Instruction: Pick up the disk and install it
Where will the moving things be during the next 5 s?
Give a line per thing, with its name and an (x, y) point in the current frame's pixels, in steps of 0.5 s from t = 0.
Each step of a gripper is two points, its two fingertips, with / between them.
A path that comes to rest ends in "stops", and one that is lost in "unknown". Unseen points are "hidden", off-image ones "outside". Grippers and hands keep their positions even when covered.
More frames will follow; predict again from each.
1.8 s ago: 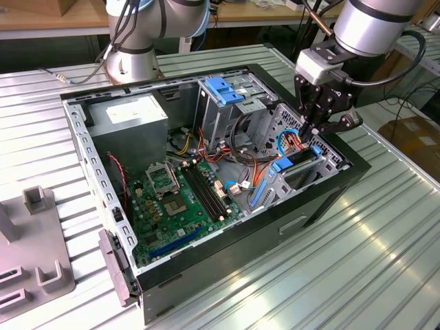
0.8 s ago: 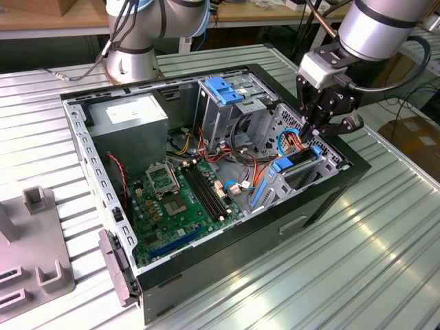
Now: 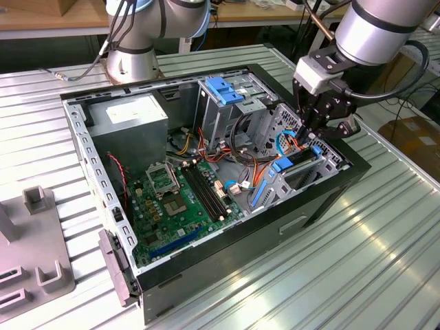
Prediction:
gripper: (305, 135)/(307, 137) (300, 137)/(302, 140) (299, 138)/(301, 140) (299, 138)/(301, 140) (300, 139)/(302, 141) (302, 139)/(304, 141) (303, 141)/(305, 144) (304, 144)/(306, 146) stops

